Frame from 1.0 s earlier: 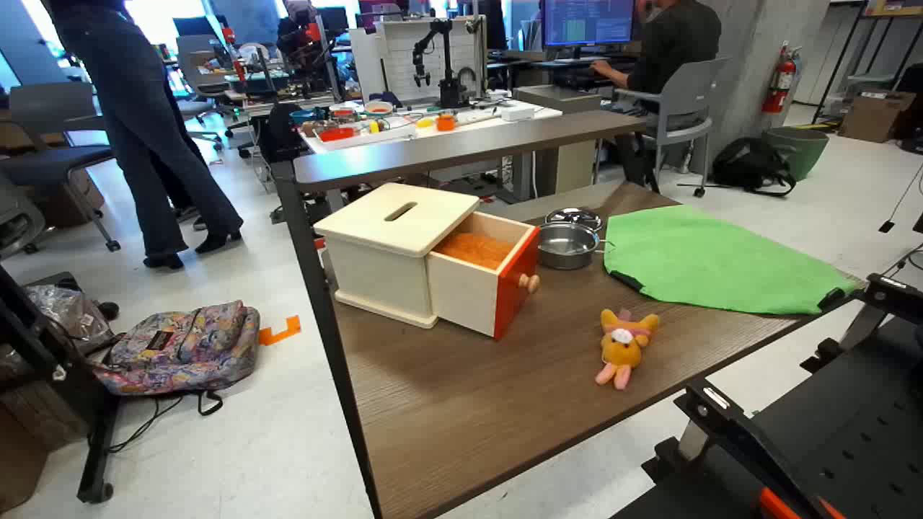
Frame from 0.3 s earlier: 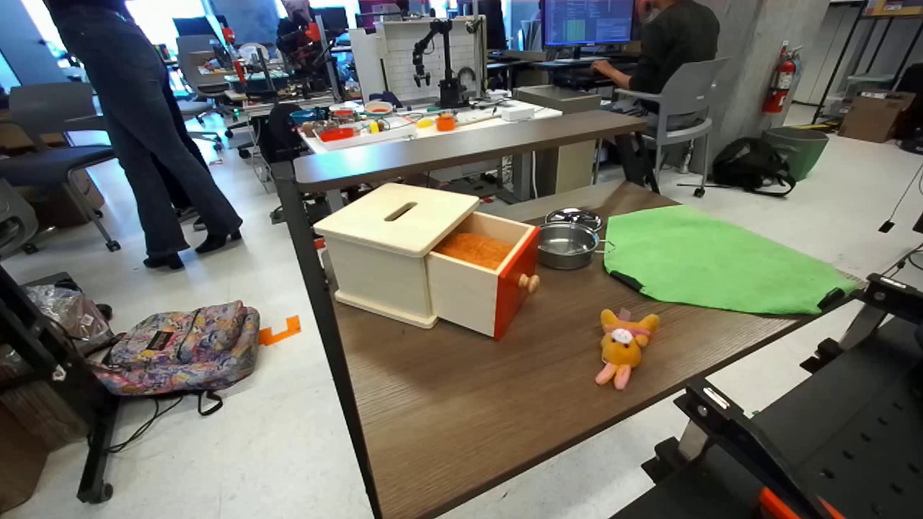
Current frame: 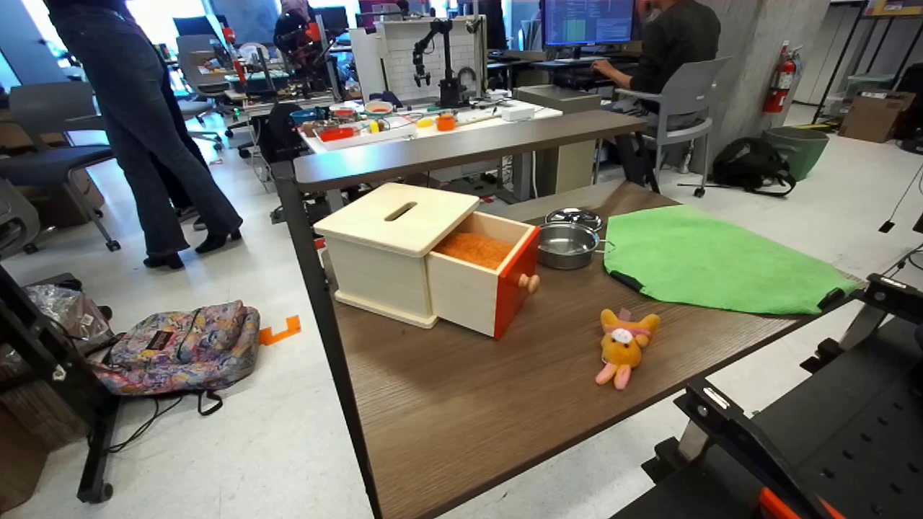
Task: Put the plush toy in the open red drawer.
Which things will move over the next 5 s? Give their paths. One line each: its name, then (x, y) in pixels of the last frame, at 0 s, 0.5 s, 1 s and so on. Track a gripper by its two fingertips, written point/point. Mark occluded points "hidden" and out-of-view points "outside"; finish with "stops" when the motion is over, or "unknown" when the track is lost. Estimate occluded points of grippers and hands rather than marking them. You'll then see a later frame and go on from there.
orange and pink plush toy: (626, 345) (626, 345) (626, 345) (626, 345) (626, 345) (626, 345) (626, 345) (620, 343) (609, 331) (598, 305) (573, 249)
gripper: outside outside outside/(918, 101) outside/(898, 144) (863, 200)/(804, 217) (741, 255)/(685, 279) (665, 314)/(610, 342) (642, 358)/(602, 379) (617, 360)/(607, 364) (611, 347)/(604, 350) (577, 267)/(571, 269)

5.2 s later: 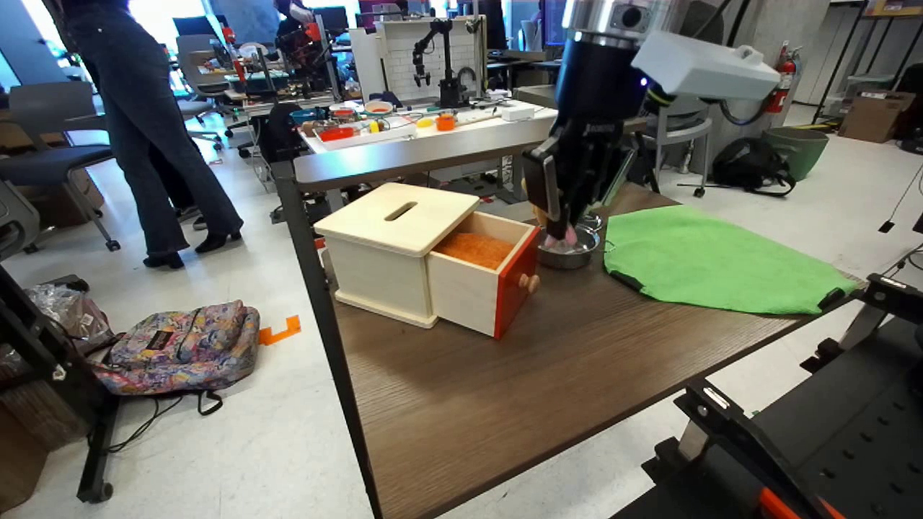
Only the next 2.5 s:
orange and pink plush toy: (558, 216) (527, 203) (511, 223) (504, 229) (498, 232) (495, 234)
gripper: (562, 236)/(555, 238) (530, 218)/(523, 220) (512, 243)/(505, 245) (512, 242)/(481, 248) (515, 208)/(455, 215) (499, 136)/(432, 135)

